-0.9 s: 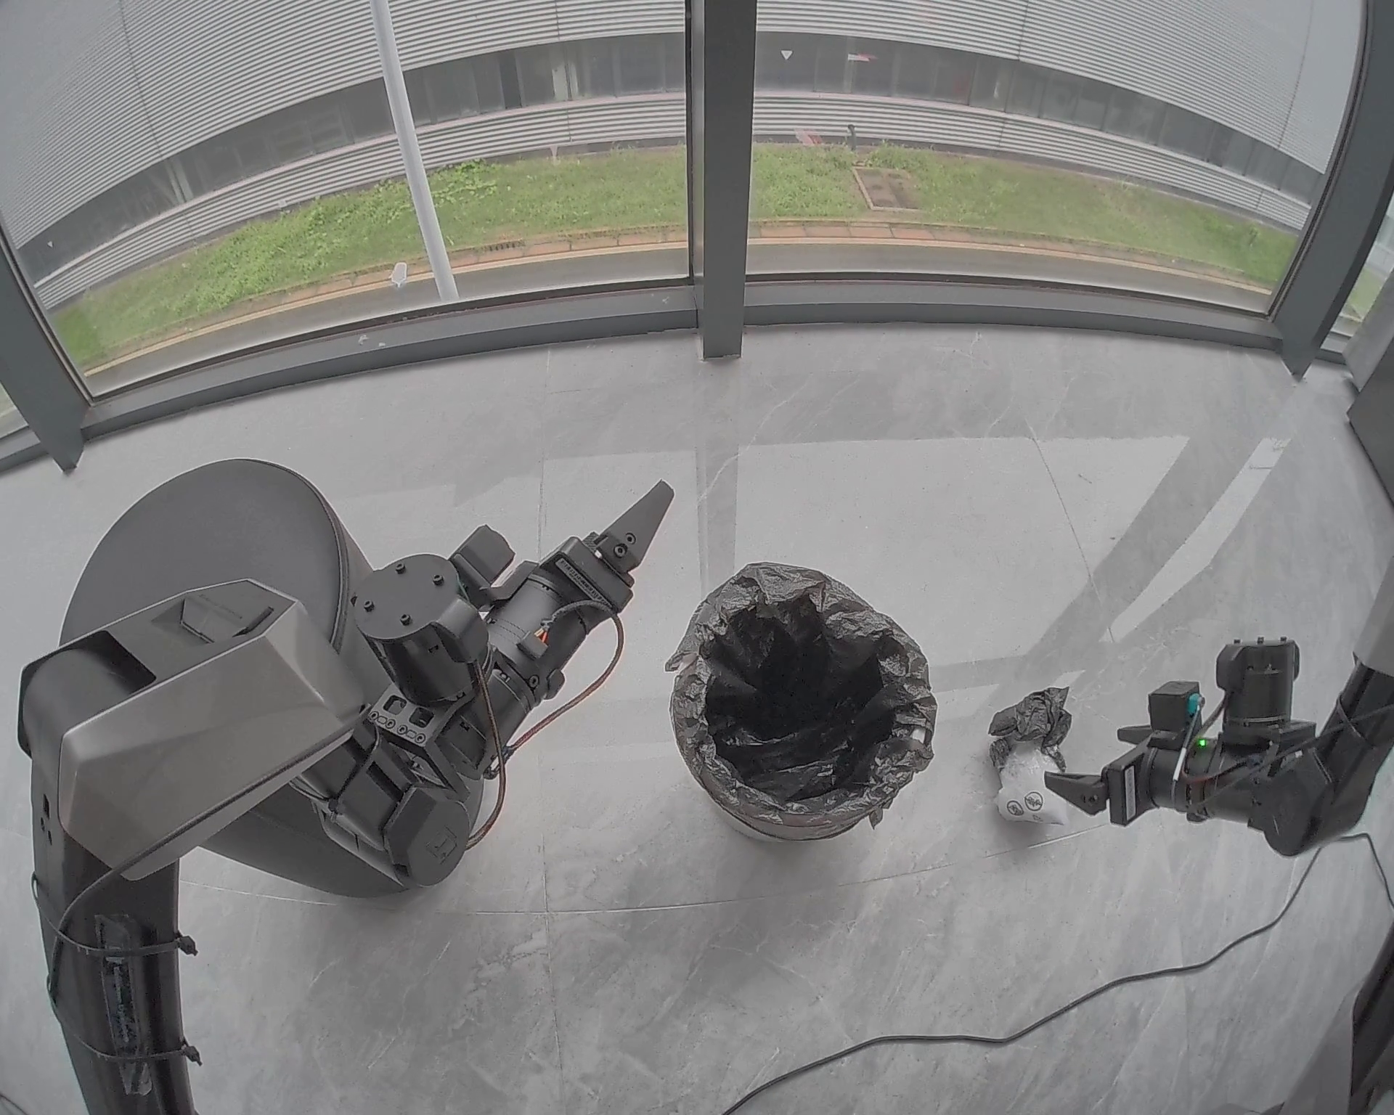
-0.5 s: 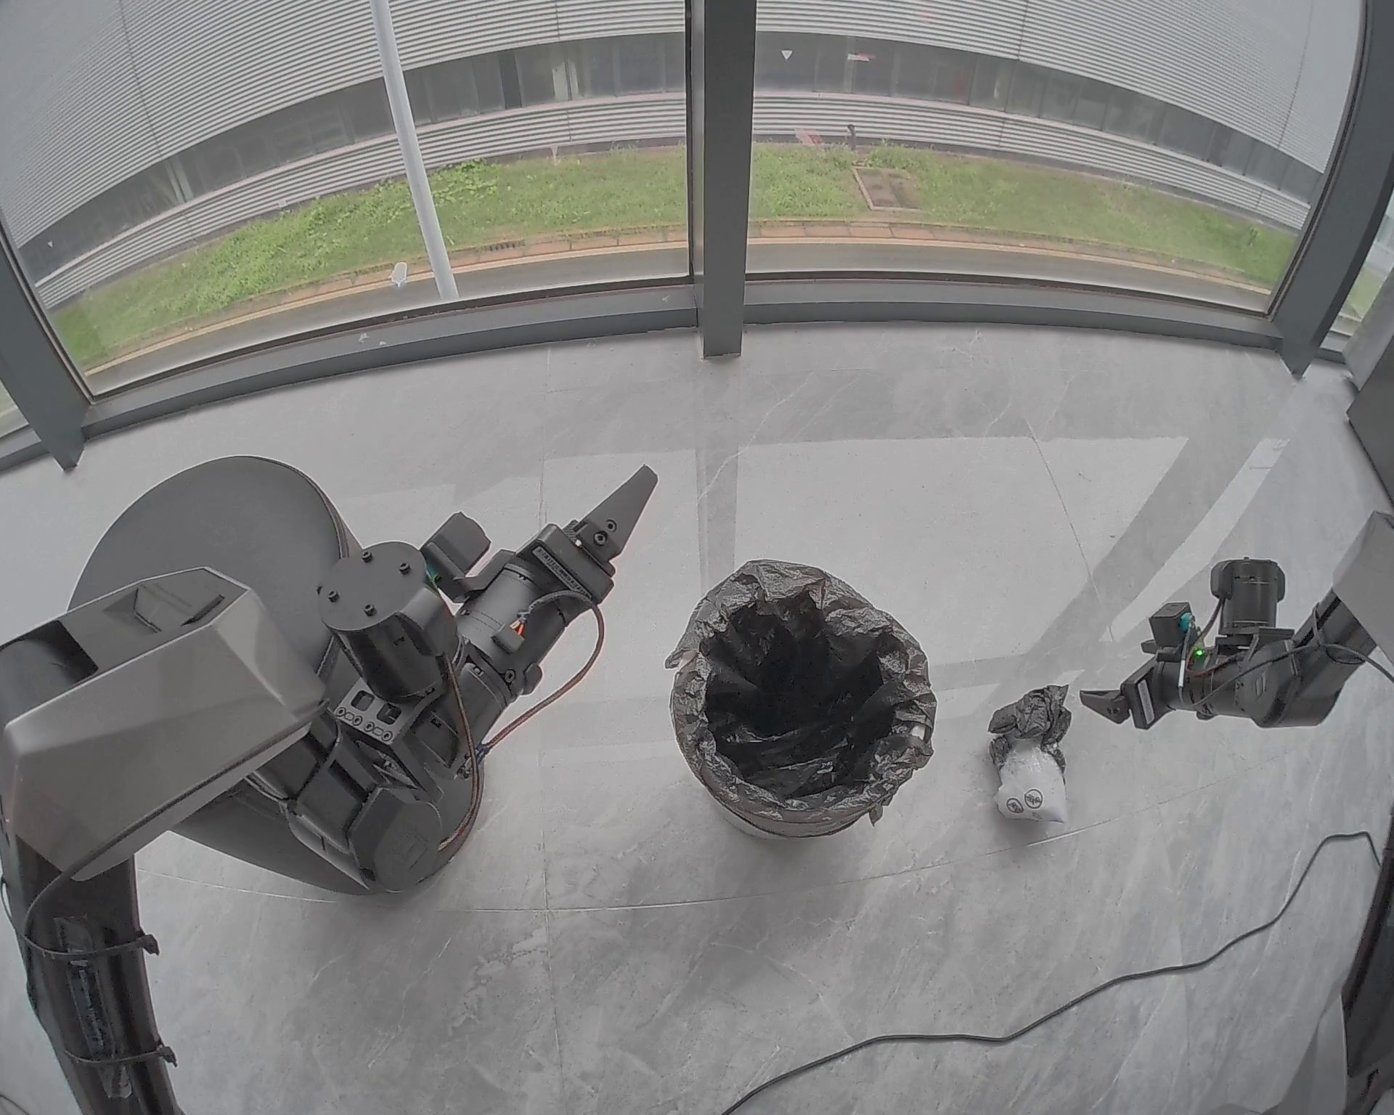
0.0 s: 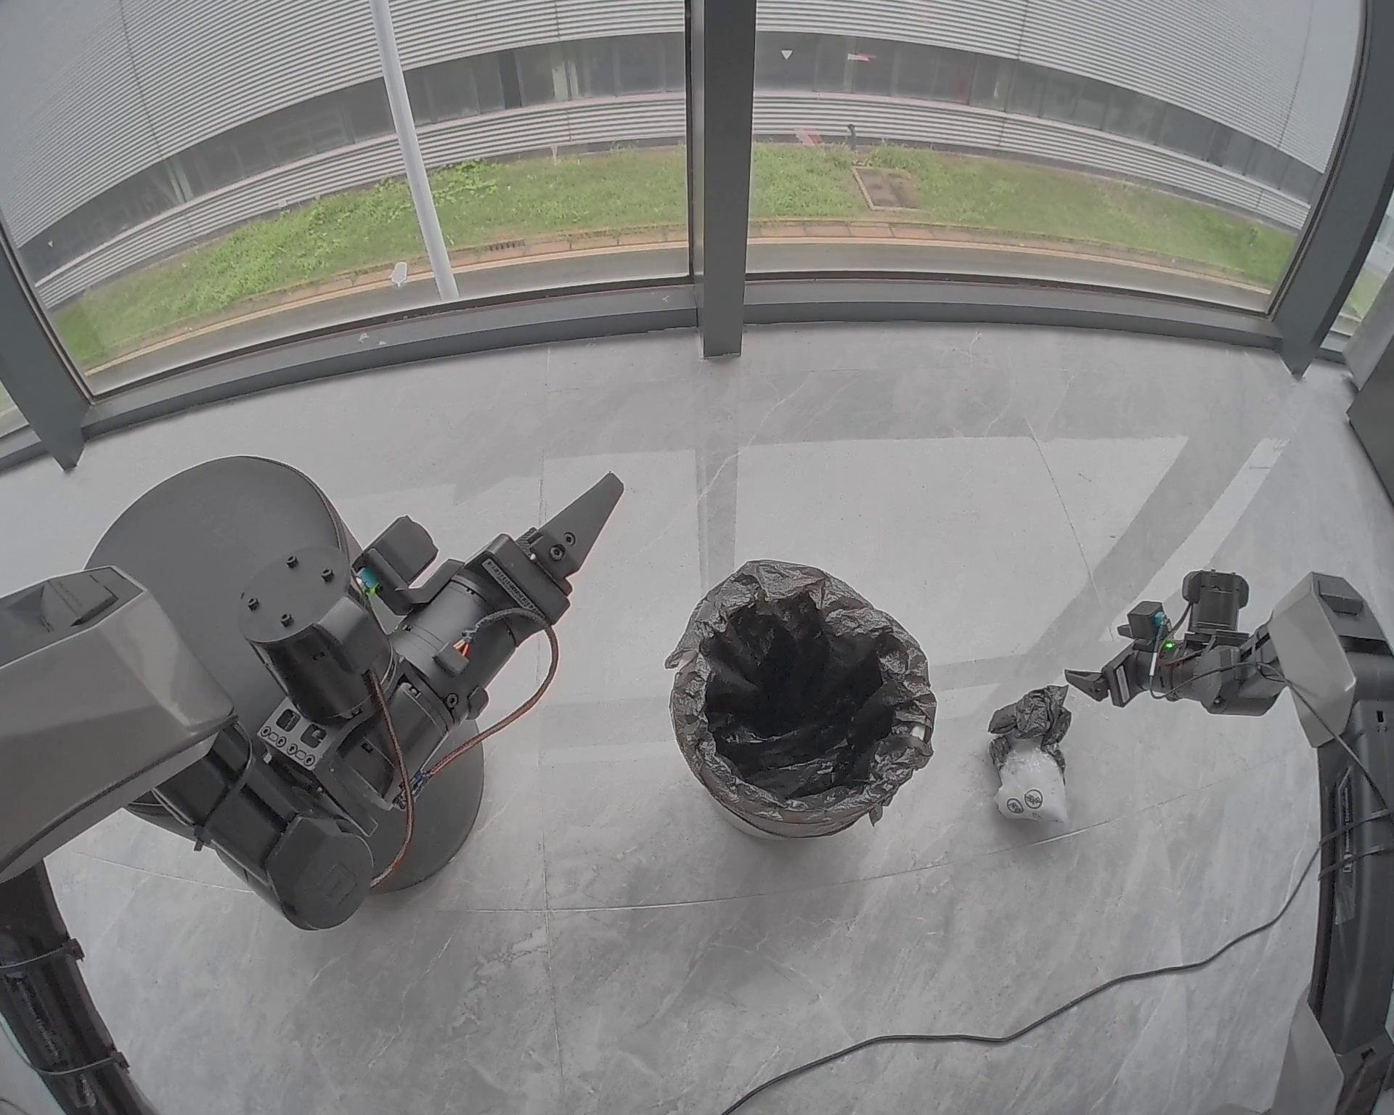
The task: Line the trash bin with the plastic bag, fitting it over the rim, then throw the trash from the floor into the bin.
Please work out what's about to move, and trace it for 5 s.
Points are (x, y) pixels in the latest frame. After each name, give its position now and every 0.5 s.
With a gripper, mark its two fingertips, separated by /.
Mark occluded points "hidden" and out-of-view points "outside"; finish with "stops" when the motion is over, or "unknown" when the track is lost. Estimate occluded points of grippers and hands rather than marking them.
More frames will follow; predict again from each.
crumpled black and white plastic trash: (1030, 754) (1030, 768) (1030, 782) (1035, 799) (1024, 804) (952, 750) (880, 696) (824, 682) (792, 725) (773, 751) (773, 751)
robot's left gripper: (540, 532)/(614, 482) (527, 543)/(602, 493) (528, 554)/(603, 505) (522, 550)/(597, 500) (487, 512)/(569, 469) (435, 474)/(516, 437) (395, 471)/(475, 442) (371, 490)/(448, 460) (354, 503)/(430, 473) (342, 499)/(417, 470) (270, 529)/(332, 510)
robot's right gripper: (1074, 669)/(1123, 628) (1006, 701)/(1052, 663) (1004, 756)/(1048, 715) (1029, 770)/(1035, 766) (1040, 788)/(1045, 786) (1025, 546)/(1031, 544) (816, 608)/(825, 604) (802, 644)/(809, 639) (763, 705)/(827, 656) (772, 641)/(839, 592) (980, 648)/(1052, 581)

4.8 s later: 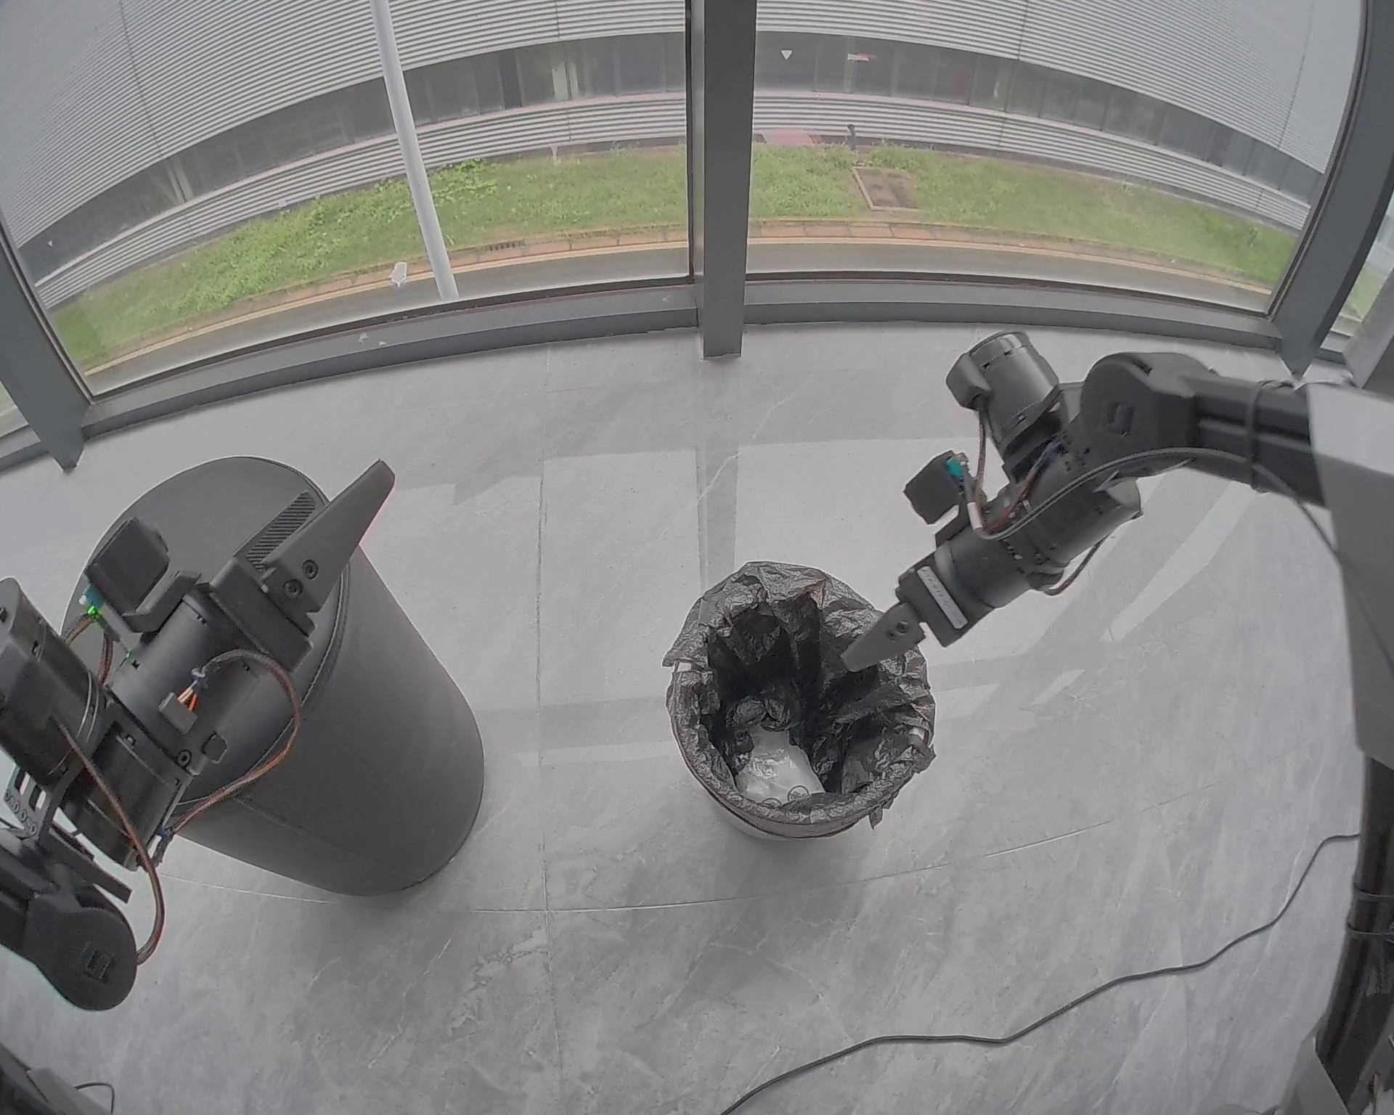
robot's left gripper: (310, 498)/(380, 471) (208, 594)/(255, 588) (114, 727)/(147, 745) (74, 853)/(118, 854) (61, 930)/(153, 963) (61, 944)/(157, 980) (66, 948)/(164, 998) stops
robot's right gripper: (854, 653)/(927, 600) (1244, 524)/(1294, 456) outside outside (1315, 927)/(1391, 874) (1313, 937)/(1391, 879) (1318, 932)/(1392, 880) stops

